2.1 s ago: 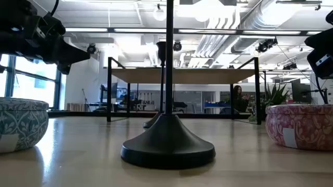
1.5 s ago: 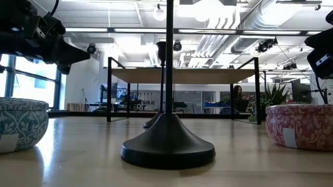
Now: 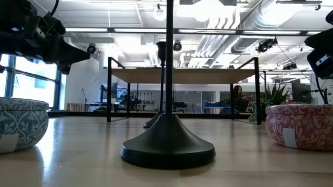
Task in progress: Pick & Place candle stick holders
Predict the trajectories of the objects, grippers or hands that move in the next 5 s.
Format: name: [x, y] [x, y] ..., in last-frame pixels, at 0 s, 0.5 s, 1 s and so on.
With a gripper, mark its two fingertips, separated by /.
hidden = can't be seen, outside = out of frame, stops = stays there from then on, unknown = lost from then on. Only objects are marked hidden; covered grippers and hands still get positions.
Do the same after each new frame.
robot's left gripper: [91, 55]/[91, 55] [91, 55]/[91, 55] [92, 55]/[92, 55] [93, 46]/[91, 42] [95, 23]/[89, 10] [91, 12]/outside [91, 10]/outside [90, 8]/outside [91, 11]/outside [91, 15]/[83, 1] [91, 15]/[83, 1]
robot's right gripper: [307, 41]/[307, 42] [300, 42]/[300, 43] [298, 40]/[298, 40] [297, 24]/[293, 28] [303, 9]/[290, 21] outside outside outside [190, 8]/[190, 14] [175, 31]/[176, 37] [172, 49]/[173, 53]

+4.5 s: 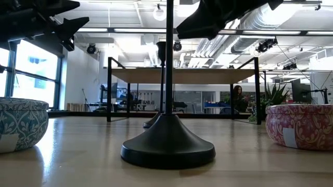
short black candlestick holder: [162, 86] [162, 86] [162, 86] [162, 86] [162, 86] [162, 86] [163, 86] [164, 83] [161, 76] [161, 64] [178, 34]
robot's left gripper: [91, 15]/[83, 1] [91, 15]/[83, 1] [92, 16]/[84, 2] [92, 16]/[84, 2] [92, 16]/[84, 2] [92, 16]/[84, 2] [92, 16]/[84, 2] [93, 19]/[84, 5] [93, 24]/[85, 10] [93, 27]/[86, 14] [93, 32]/[86, 19]
robot's right gripper: [175, 31]/[176, 37] [172, 49]/[173, 53] [163, 55]/[164, 60] [158, 48]/[159, 54] [158, 46]/[158, 53] [158, 47]/[158, 54] [158, 47]/[158, 52] [158, 49]/[158, 51] [158, 48]/[158, 51] [151, 26]/[151, 30] [168, 10]/[169, 12]

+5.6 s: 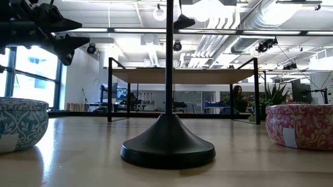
short black candlestick holder: [181, 4] [186, 16] [176, 39] [176, 50] [177, 52] [177, 52] [178, 52] stops
robot's left gripper: [91, 36]/[84, 22] [88, 39]/[80, 25] [88, 41]/[79, 28] [88, 42]/[80, 28] [89, 42]/[80, 28] [88, 42]/[80, 28] [88, 42]/[80, 28] [88, 44]/[80, 30] [88, 45]/[80, 32] [87, 48]/[79, 35] [87, 48]/[79, 35]
robot's right gripper: outside outside [174, 24]/[175, 26] [175, 32]/[177, 33] [173, 38]/[176, 40] [171, 37]/[173, 39] [169, 37]/[174, 40] [169, 34]/[175, 38] [168, 14]/[174, 19] outside outside

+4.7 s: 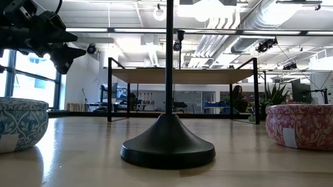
robot's left gripper: [87, 48]/[79, 35] [88, 49]/[80, 36] [88, 50]/[81, 38] [88, 50]/[81, 38] [88, 51]/[81, 38] [88, 53]/[81, 40] [88, 53]/[81, 40] [87, 54]/[80, 41] [86, 56]/[80, 44] stops
robot's right gripper: outside outside outside outside outside/[215, 7] [245, 30]/[244, 46] [261, 59]/[266, 70] [265, 59]/[274, 71] [286, 56]/[296, 70] [295, 80]/[304, 89] [299, 95]/[310, 99]

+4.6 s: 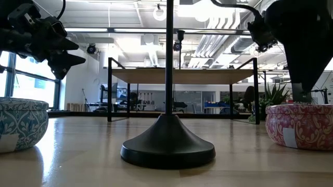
brown and white patterned candle tin: hidden hidden hidden hidden hidden hidden hidden [284, 90] [258, 54] [226, 23] [211, 22]
robot's right gripper: [296, 85]/[307, 91] [300, 97]/[310, 100] [293, 99]/[305, 101] [291, 108]/[303, 107] [291, 108]/[303, 107] [303, 132]/[312, 129] [302, 135]/[309, 132] [289, 117]/[293, 118] [255, 61]/[259, 69] [210, 13]/[216, 26] [208, 30]/[215, 36]

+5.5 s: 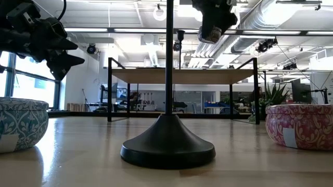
brown and white patterned candle tin: [210, 34] [191, 42] [183, 49] [182, 52] [183, 60] [182, 62] stops
robot's right gripper: [204, 39]/[212, 44] [184, 51]/[193, 57] [175, 53]/[184, 59] [175, 54]/[185, 60] [177, 59]/[186, 64] [174, 70]/[183, 74] [173, 70]/[184, 74] [172, 63]/[183, 68] [169, 53]/[180, 59] [175, 20]/[185, 30] outside/[195, 1]

